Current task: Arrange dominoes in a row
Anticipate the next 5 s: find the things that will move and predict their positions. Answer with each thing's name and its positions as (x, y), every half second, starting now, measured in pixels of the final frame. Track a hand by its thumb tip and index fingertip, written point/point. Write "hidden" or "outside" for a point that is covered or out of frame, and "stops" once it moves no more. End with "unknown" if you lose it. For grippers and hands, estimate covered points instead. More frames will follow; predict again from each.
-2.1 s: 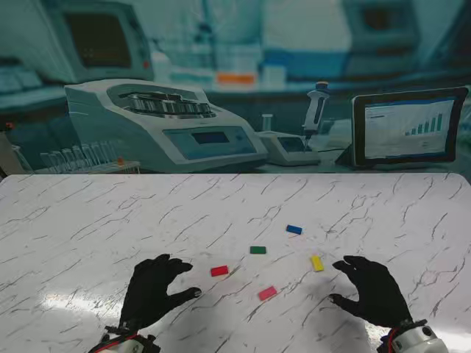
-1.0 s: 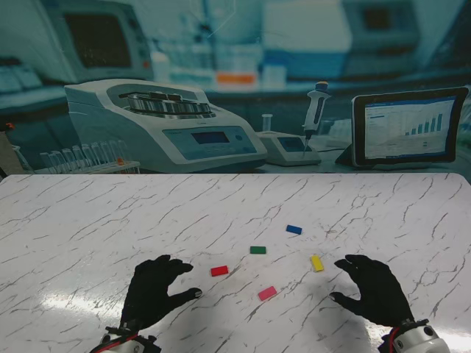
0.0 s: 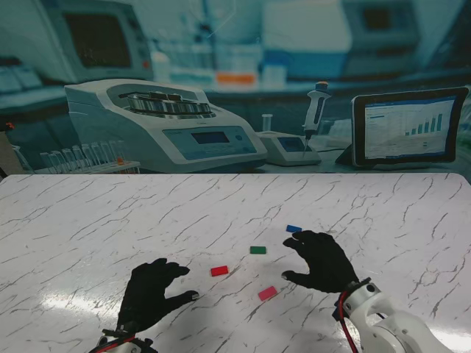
red domino: (219, 271) (219, 271) (219, 271) (219, 271) (219, 271) (219, 274) (221, 276) (225, 276) stops
left hand: (197, 296)/(188, 271) (196, 296)/(187, 271) (195, 296)/(186, 271) (194, 296)/(185, 271) (193, 296)/(184, 271) (192, 296)/(183, 272) (192, 295)/(183, 272) (191, 291)/(183, 273) stops
right hand: (283, 276)/(284, 243) (245, 277)/(244, 246) (224, 282)/(219, 256) (222, 283)/(215, 260) (222, 280)/(215, 262) (221, 280)/(214, 267) (222, 280)/(215, 268) (225, 280)/(218, 269) stops

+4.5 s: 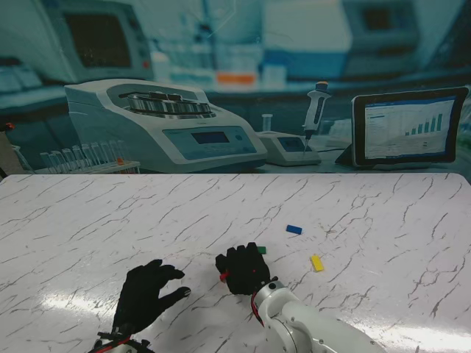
red domino: (227, 275) (227, 275) (228, 275) (228, 275) (228, 272) (231, 269) (234, 269) (235, 269) (235, 276) (232, 291) (230, 307)
right hand: (227, 279)/(220, 270) (227, 280)/(220, 270) (227, 280)/(221, 270) (228, 279)/(222, 271) (229, 276)/(223, 268) (232, 274)/(227, 265) (236, 273)/(232, 264) (237, 273)/(234, 263) (235, 280)/(232, 270) (232, 295)/(230, 285) (230, 311)/(228, 300)

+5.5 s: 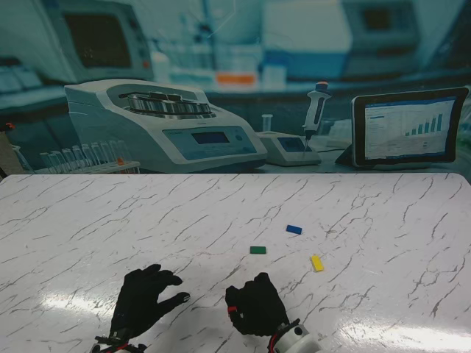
right hand: (233, 314)/(230, 304) (235, 316)/(232, 306) (236, 319)/(233, 307) (236, 321)/(232, 308) (238, 322)/(234, 305) (248, 314)/(244, 288) (264, 302)/(259, 276) (270, 299)/(264, 278) (270, 298)/(263, 284) stops

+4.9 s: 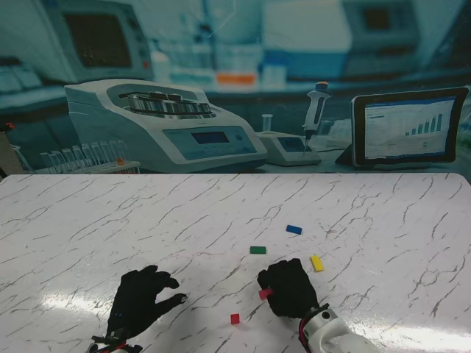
pink domino: (267, 293) (267, 293) (266, 292) (265, 292) (265, 292) (265, 294) (263, 293) (262, 290) (258, 290) (247, 294) (240, 297)
right hand: (269, 297)/(262, 286) (268, 297)/(262, 288) (267, 296)/(260, 287) (266, 296)/(258, 287) (265, 297)/(258, 289) (265, 299)/(259, 292) (264, 297)/(258, 289) (262, 293)/(257, 285) (259, 294)/(256, 284) (247, 298)/(245, 288) (241, 301)/(238, 290)

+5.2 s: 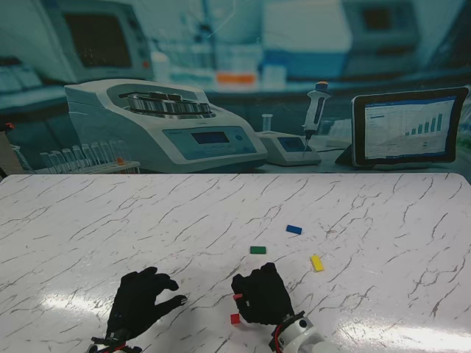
right hand: (239, 302)/(236, 291) (241, 303)/(238, 293) (241, 304)/(237, 293) (242, 306)/(237, 291) (252, 302)/(245, 283) (261, 283)/(254, 261) (260, 265)/(255, 244) (257, 256)/(253, 236) (258, 253)/(255, 238) (258, 255)/(255, 242) (259, 256)/(256, 245)

